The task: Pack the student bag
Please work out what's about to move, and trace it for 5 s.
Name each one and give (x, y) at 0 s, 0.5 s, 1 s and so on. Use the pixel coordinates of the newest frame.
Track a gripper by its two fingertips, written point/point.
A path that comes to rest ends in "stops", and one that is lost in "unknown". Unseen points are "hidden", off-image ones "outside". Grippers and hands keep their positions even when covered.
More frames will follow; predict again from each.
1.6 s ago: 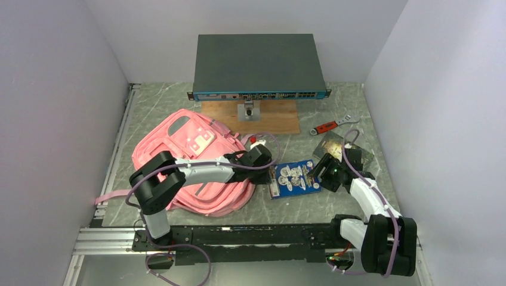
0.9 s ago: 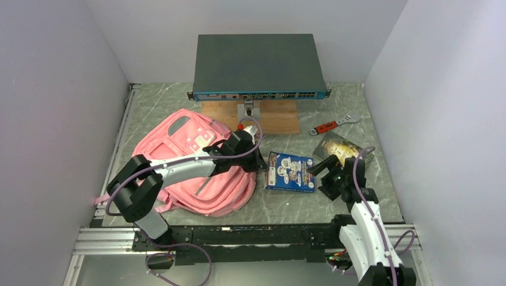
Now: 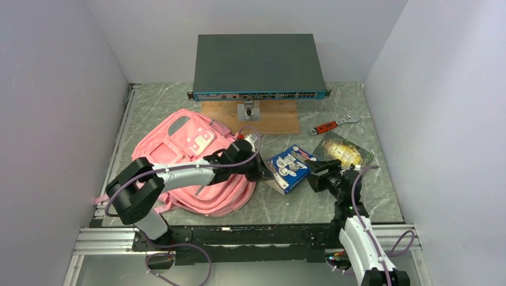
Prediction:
blue book: (290, 168) (289, 160) (287, 151) (258, 161) (248, 159) (240, 151) (229, 136) (228, 130) (258, 144) (287, 156) (288, 163)
robot's left gripper: (273, 177)/(273, 177) (279, 186)/(279, 186) (256, 174)/(272, 176) (226, 153)/(239, 159) (235, 159)/(239, 166) (229, 154)/(230, 155) (218, 139)/(219, 138) (216, 136)/(216, 136) (206, 165)/(221, 159) (230, 182)/(248, 191) (232, 183)/(236, 186)
robot's right gripper: (306, 161)/(306, 173) (301, 174)/(301, 177) (305, 143)/(308, 144) (270, 152)/(270, 153) (260, 150)/(259, 151) (252, 148)/(253, 152) (239, 154)/(238, 158) (239, 147)/(239, 148) (270, 158)/(272, 159) (299, 170)/(302, 171) (295, 175)/(298, 176)

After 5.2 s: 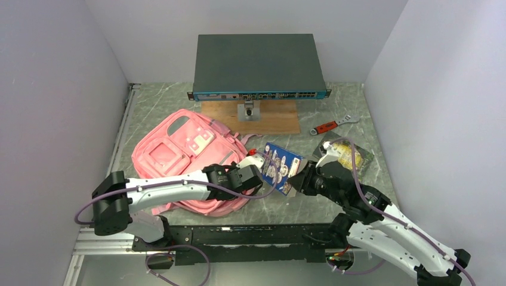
blue book: (281, 168) (262, 167) hidden hidden hidden hidden hidden hidden hidden hidden hidden
robot's left gripper: (231, 181)/(231, 181) (210, 148)/(210, 148) (210, 140)/(210, 140) (213, 141)/(213, 141) (217, 142)/(217, 142) (214, 140)/(214, 140) (213, 141)/(213, 141) (215, 142)/(215, 142) (216, 143)/(216, 143) (218, 154)/(218, 154) (227, 172)/(227, 172)
robot's right gripper: (290, 179)/(293, 180) (273, 175)/(275, 176) (265, 167)/(266, 169) (242, 175)/(243, 178) (220, 155)/(221, 157) (205, 157)/(207, 159) (209, 169)/(218, 174) (209, 171)/(212, 172) (197, 162)/(200, 163) (250, 162)/(260, 161) (333, 146)/(345, 162)

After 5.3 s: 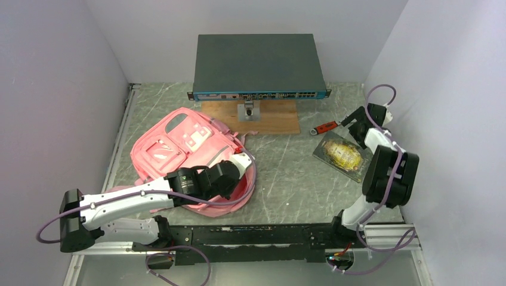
dark green book with yellow cover art: (344, 156) (320, 163) (297, 171) (277, 177) (277, 176) (277, 175) (274, 175) (270, 170) (267, 168) (262, 162) (263, 160)
robot's left gripper: (234, 183)/(234, 183) (234, 187)/(236, 188) (237, 181)/(249, 193) (259, 189)/(274, 199) (260, 187)/(270, 189) (265, 190)/(272, 191) (269, 188)/(274, 190) (269, 185)/(273, 186) (270, 184)/(273, 185) (266, 183)/(274, 186) (252, 181)/(265, 190)
robot's right gripper: (345, 126)/(358, 141) (341, 133)/(353, 149) (297, 154)/(310, 166) (293, 165)/(307, 175) (294, 179)/(308, 188) (289, 181)/(300, 189) (285, 184)/(292, 195) (285, 178)/(288, 188) (282, 177)/(286, 184) (278, 177)/(281, 181) (274, 162)/(274, 162)

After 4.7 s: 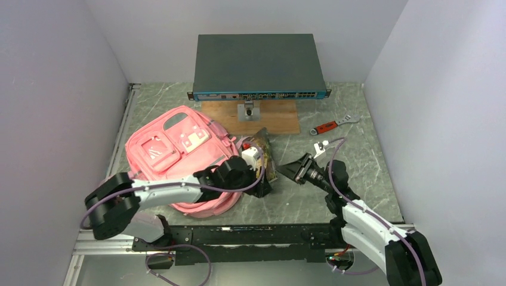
dark green book with yellow cover art: (260, 159) (265, 161) (269, 162) (273, 163) (276, 161) (279, 160) (283, 158) (283, 158) (278, 161) stops
robot's left gripper: (261, 184)/(272, 190) (247, 178)/(265, 188) (245, 173)/(265, 177) (253, 174)/(270, 173) (258, 170)/(269, 170) (269, 156)/(282, 156) (284, 154)/(297, 154) (290, 174)/(304, 176) (263, 150)/(281, 158) (255, 151)/(272, 163) (259, 153)/(275, 162)
robot's right gripper: (277, 167)/(278, 168) (277, 156)/(280, 157) (288, 165)/(301, 170) (286, 170)/(294, 173) (286, 172)/(293, 176) (281, 173)/(289, 180) (279, 174)/(286, 181) (285, 171)/(293, 179) (287, 167)/(295, 176) (285, 165)/(292, 175) (282, 165)/(288, 174)

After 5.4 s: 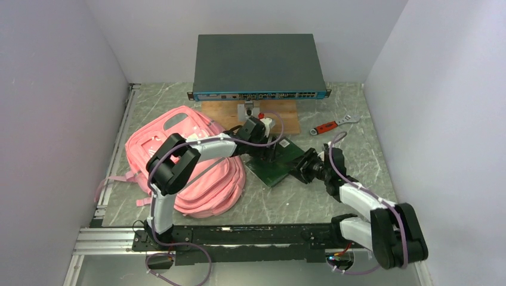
dark green book with yellow cover art: (275, 161) (281, 165) (286, 170) (286, 169) (283, 171) (283, 171) (274, 167) (260, 170) (246, 172) (244, 170) (242, 166)
robot's left gripper: (261, 156)/(276, 161) (259, 166)/(273, 169) (276, 178)/(286, 182) (256, 174)/(274, 178) (255, 155)/(274, 162) (261, 160)/(274, 163) (253, 155)/(266, 158) (224, 169)/(242, 171) (210, 178)/(232, 178) (222, 184)/(228, 183) (225, 174)/(226, 175)
robot's right gripper: (284, 163)/(289, 170) (286, 157)/(290, 164) (270, 144)/(274, 149) (300, 139)/(312, 148) (303, 175)/(314, 184) (302, 179)/(307, 183) (293, 177)/(296, 180) (269, 177)/(272, 179) (262, 178)/(266, 180) (262, 178)/(266, 180) (262, 174)/(271, 176)

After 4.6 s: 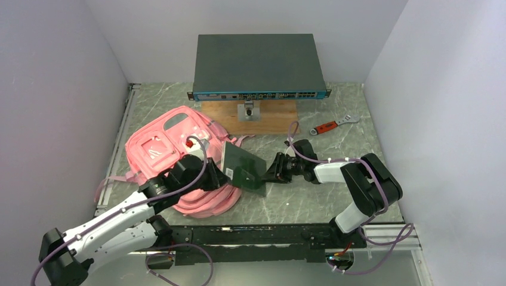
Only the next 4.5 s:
dark green book with yellow cover art: (244, 169) (241, 165) (243, 169) (249, 182) (266, 183) (285, 184) (272, 190) (251, 193) (232, 180) (230, 181)
robot's left gripper: (226, 179)/(228, 178) (221, 173)/(223, 174) (219, 175)/(220, 177) (226, 182)/(227, 184) (211, 155)/(228, 166) (220, 189)/(230, 198) (218, 188)/(218, 188) (216, 155)/(216, 155) (215, 151)/(215, 151) (215, 157)/(215, 157)
robot's right gripper: (262, 178)/(265, 180) (264, 170)/(277, 169) (259, 163)/(267, 149) (256, 184)/(256, 180) (271, 171)/(272, 171) (296, 174)/(298, 174) (287, 175)/(289, 176) (261, 178)/(262, 179) (238, 163)/(238, 164) (227, 164)/(228, 165)

